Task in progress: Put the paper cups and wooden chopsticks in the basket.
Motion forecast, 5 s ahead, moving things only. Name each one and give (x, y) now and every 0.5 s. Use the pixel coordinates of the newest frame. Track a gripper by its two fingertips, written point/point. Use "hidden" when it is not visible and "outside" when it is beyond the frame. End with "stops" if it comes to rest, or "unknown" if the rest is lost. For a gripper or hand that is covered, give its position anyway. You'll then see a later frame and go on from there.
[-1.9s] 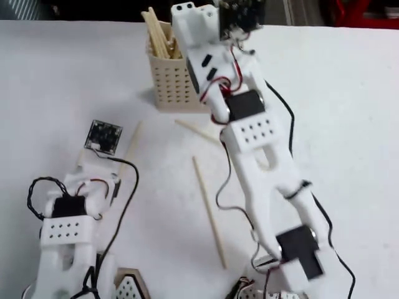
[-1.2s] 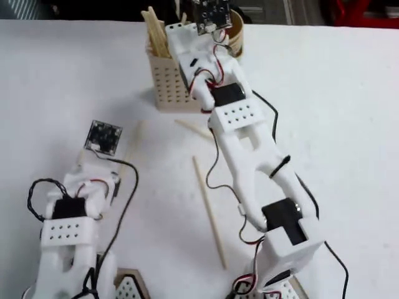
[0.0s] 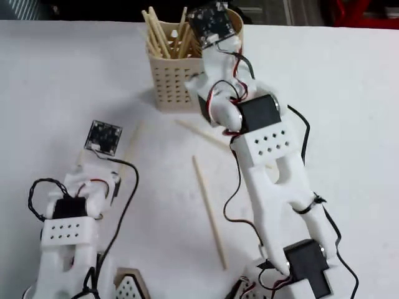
wooden chopstick: (224, 145) (224, 145) (224, 145) (225, 146) (228, 149) (226, 151) (205, 151) (191, 147) (167, 100) (157, 45) (163, 22)
wooden chopstick: (248, 176) (248, 176) (248, 176) (245, 175) (241, 172) (236, 171) (229, 179) (216, 191) (193, 153) (177, 93) (174, 54)
right gripper: (194, 78)/(212, 72) (216, 130)/(234, 121) (225, 149)/(244, 139) (230, 158)/(245, 149) (231, 160)/(242, 153) (229, 162)/(236, 158) (215, 165)/(220, 161) (202, 169)/(207, 166) (179, 131)/(186, 128) (164, 70)/(172, 66) (157, 15)/(166, 12)

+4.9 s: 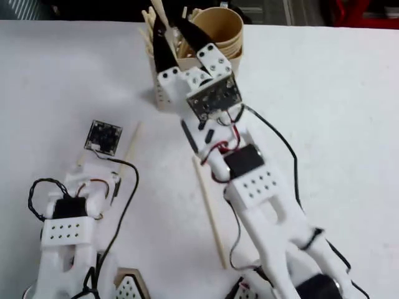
wooden chopstick: (163, 22) (164, 24) (160, 34) (161, 39) (163, 44) (165, 49) stops
wooden chopstick: (174, 55) (173, 52) (168, 49) stops
left gripper: (97, 172)/(105, 174) (97, 172)/(105, 174) (97, 172)/(105, 174) (97, 172)/(105, 174) (97, 172)/(105, 174) (97, 172)/(105, 174) (97, 172)/(105, 174) (94, 172)/(103, 174) (79, 171)/(89, 173) (63, 164)/(89, 169) (62, 162)/(85, 169)
right gripper: (158, 17)/(166, 14) (153, 7)/(162, 4) (151, 24)/(162, 23) (156, 33)/(167, 31) (162, 42)/(173, 39) (171, 60)/(182, 56) (195, 115)/(203, 112) (208, 160)/(215, 157) (212, 172)/(219, 168) (213, 174)/(219, 170) (213, 175)/(219, 171)

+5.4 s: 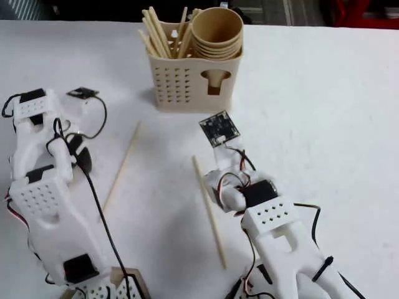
wooden chopstick: hidden hidden hidden (76, 112) hidden hidden hidden (163, 47) stops
left gripper: (67, 167)/(88, 173) (67, 147)/(82, 151) (67, 126)/(76, 129) (76, 90)/(81, 92) (116, 30)/(121, 31) (145, 2)/(150, 4) (161, 12)/(166, 14) (158, 13)/(169, 15) (134, 43)/(144, 45) (116, 89)/(124, 90) (107, 128)/(114, 129)

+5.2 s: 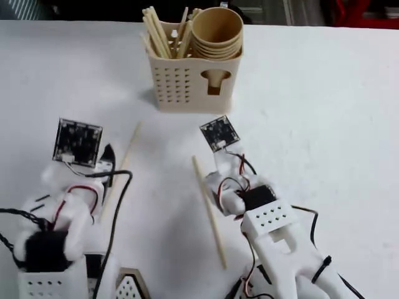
wooden chopstick: (209, 212) (209, 212) (209, 212) (211, 206) (197, 168) (174, 74) (175, 25) (181, 25) (182, 38) (184, 49) (185, 60)
left gripper: (103, 144)/(110, 145) (105, 154)/(112, 156) (107, 165)/(114, 167) (109, 169)/(116, 171) (109, 169)/(116, 171) (109, 169)/(116, 171) (109, 169)/(116, 171) (105, 167)/(112, 168) stops
right gripper: (211, 174)/(218, 171) (204, 179)/(215, 175) (197, 185)/(211, 180) (199, 184)/(205, 181) (188, 153)/(194, 151) (166, 62)/(174, 60) (167, 10)/(175, 8) (175, 5)/(181, 4) (180, 32)/(188, 29) (189, 72)/(199, 68) (198, 111)/(211, 106)

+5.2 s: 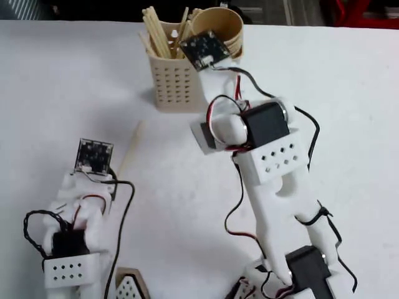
wooden chopstick: (120, 172) (120, 172) (120, 172) (120, 172) (120, 172) (120, 172) (117, 171) (109, 165) (101, 142) hidden hidden
left gripper: (103, 165)/(110, 167) (102, 161)/(109, 163) (102, 156)/(109, 158) (108, 151)/(120, 154) (117, 147)/(135, 153) (120, 152)/(137, 158) (122, 156)/(131, 159) (119, 152)/(124, 155) (118, 121)/(123, 124) (136, 51)/(141, 53) (154, 13)/(160, 15)
right gripper: (201, 127)/(215, 121) (207, 147)/(218, 142) (212, 167)/(220, 162) (214, 174)/(221, 171) stops

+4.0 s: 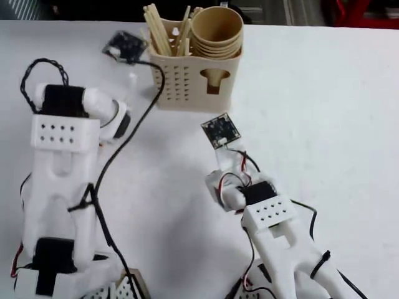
wooden chopstick: (101, 142) hidden hidden hidden (179, 50) stops
left gripper: (118, 121)/(123, 124) (136, 51)/(141, 53) (154, 13)/(160, 15) (163, 19)/(172, 22) (144, 29)/(157, 32) (110, 66)/(119, 67) (106, 120)/(113, 121) (109, 143)/(115, 144) (111, 157)/(118, 158) (114, 171)/(120, 173) (114, 175)/(120, 177)
right gripper: (214, 175)/(221, 171) (214, 175)/(221, 171) (214, 175)/(221, 172) (213, 176)/(221, 172) (212, 175)/(219, 171) (212, 174)/(219, 170) (212, 174)/(219, 171) (221, 170)/(227, 167) (231, 165)/(237, 163) (241, 159)/(247, 158) (250, 175)/(255, 175)

